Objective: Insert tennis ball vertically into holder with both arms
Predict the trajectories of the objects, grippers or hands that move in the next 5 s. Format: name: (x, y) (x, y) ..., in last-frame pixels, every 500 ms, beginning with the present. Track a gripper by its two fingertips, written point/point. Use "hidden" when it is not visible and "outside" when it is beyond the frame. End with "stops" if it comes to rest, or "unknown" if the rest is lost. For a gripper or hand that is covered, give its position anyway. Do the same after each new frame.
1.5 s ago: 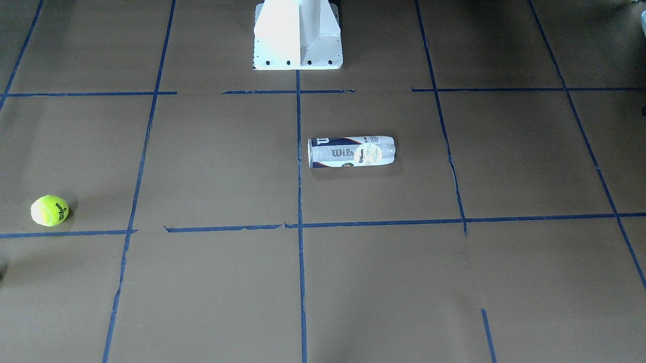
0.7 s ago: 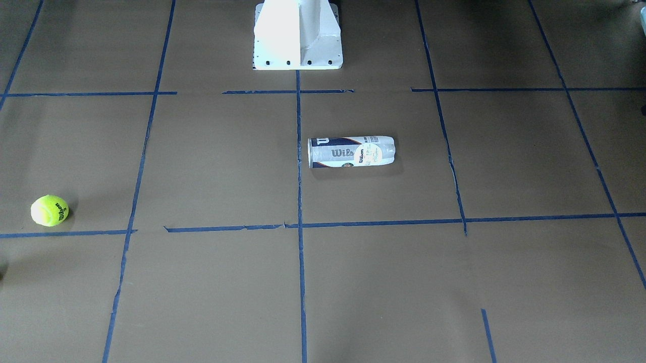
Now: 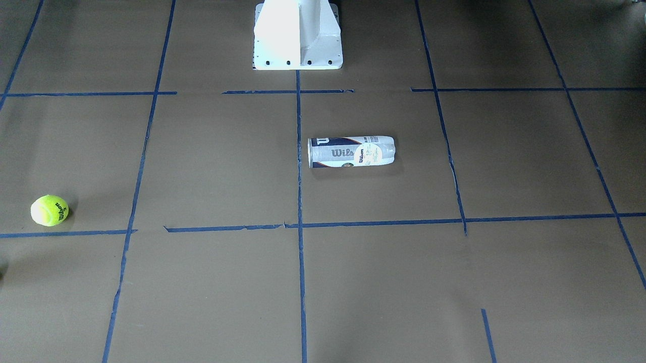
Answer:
robot's left gripper: outside (645, 169)/(598, 144) (518, 176)/(484, 140) (405, 168)/(384, 134) (350, 152)/(337, 124) (327, 155)/(318, 128) (327, 161)/(319, 136) (329, 164)/(323, 139) (327, 165)/(321, 140) stops

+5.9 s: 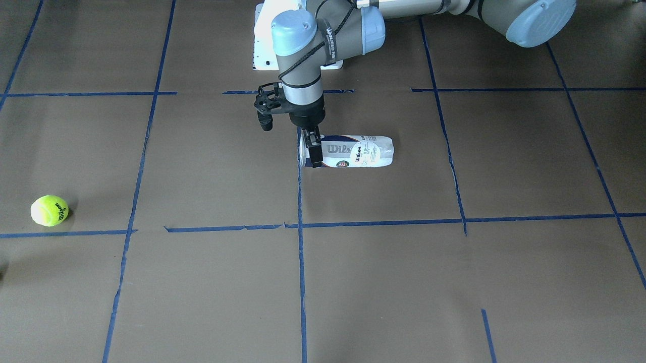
Wilson tennis ball can: (348, 151) (321, 144) (294, 137) (279, 138) (288, 156) (297, 174) (301, 181) stops
robot's left gripper: (317, 167)/(312, 146) (301, 159)/(290, 136) (268, 150)/(251, 123) (264, 144)/(245, 113) (290, 177)/(270, 146) (304, 189)/(284, 159) (306, 191)/(285, 161) stops
robot's right gripper: outside outside outside outside outside outside outside outside outside (20, 196)/outside (56, 209)/(15, 225)

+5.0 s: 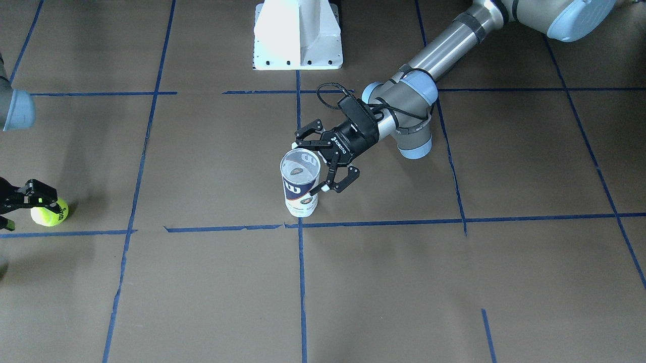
yellow tennis ball: (49, 211) (49, 211) (50, 211) (56, 211) (100, 197) (164, 173) (229, 157) (281, 154) hidden hidden hidden
robot's right gripper: (57, 209)/(16, 225) (71, 204)/(32, 220) (72, 205)/(34, 220) (76, 209)/(49, 220) (108, 201)/(78, 211) (186, 175)/(154, 180) (275, 148)/(242, 149) (321, 156)/(287, 155) (316, 158)/(283, 156) (321, 157)/(274, 154) (321, 156)/(274, 154)

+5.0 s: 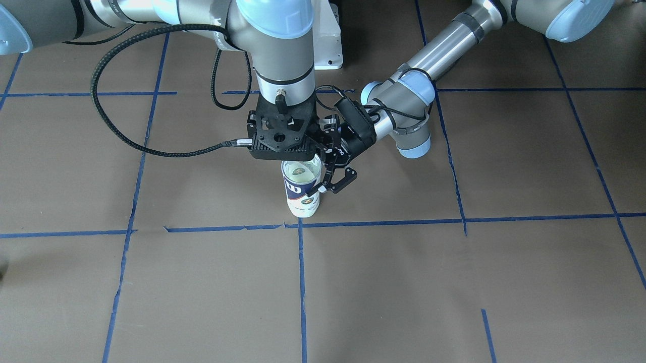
yellow tennis ball: hidden hidden hidden hidden hidden hidden hidden hidden (1, 284) (23, 266) (137, 198)
robot's right gripper: (319, 156)/(273, 154) (262, 178)/(214, 181) (136, 218)/(82, 230) (24, 250)/outside outside outside outside outside (15, 272)/outside (70, 236)/(37, 248) (176, 173)/(144, 178)

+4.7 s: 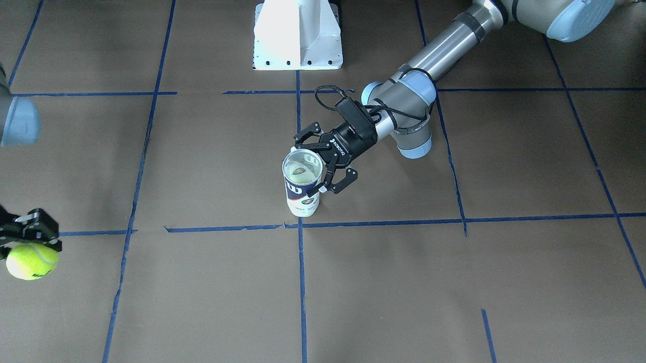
yellow tennis ball: (31, 259) (204, 160) (249, 150) (294, 140) (298, 163) (300, 179) stops
robot's left gripper: (305, 195)/(284, 166) (304, 195)/(283, 165) (305, 195)/(283, 165) (304, 195)/(282, 165) (304, 195)/(282, 165) (303, 194)/(282, 165) (301, 186)/(276, 151) (303, 185)/(274, 148) (364, 221)/(328, 185) (471, 256)/(427, 219) (565, 276)/(511, 242)
robot's right gripper: (105, 208)/(72, 217) (224, 156)/(193, 159) (296, 138)/(264, 139) (315, 138)/(284, 139) (323, 137)/(279, 139) (322, 137)/(275, 140) (273, 160)/(223, 167) (172, 198)/(120, 210) (37, 208)/outside outside outside

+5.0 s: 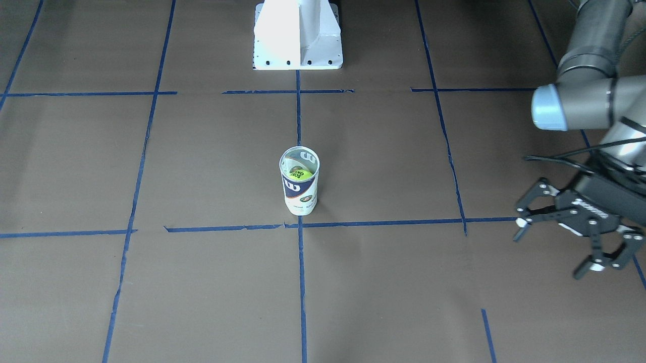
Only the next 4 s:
robot's left gripper: (571, 275)/(517, 242) outside/(599, 230) outside/(643, 201) outside outside stops

